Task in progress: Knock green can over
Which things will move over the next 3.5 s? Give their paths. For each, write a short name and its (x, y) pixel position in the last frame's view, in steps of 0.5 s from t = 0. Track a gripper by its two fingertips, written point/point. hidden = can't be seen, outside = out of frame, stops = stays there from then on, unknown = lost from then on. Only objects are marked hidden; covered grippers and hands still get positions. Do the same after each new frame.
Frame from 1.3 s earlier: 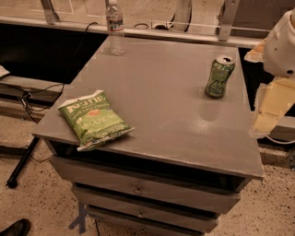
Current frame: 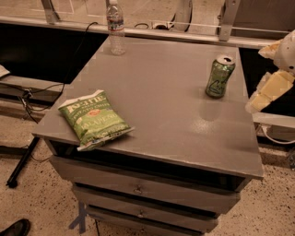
green soda can: (219, 77) (219, 77) (219, 77) (214, 77) (196, 77) (171, 82) (163, 85) (164, 87)
robot gripper: (248, 110)/(260, 52) (236, 108)/(253, 58) (223, 108)/(243, 65) (208, 108)/(230, 67) (187, 106)/(206, 65) (167, 106)/(185, 60) (168, 102)/(185, 53) (175, 99)/(192, 47)

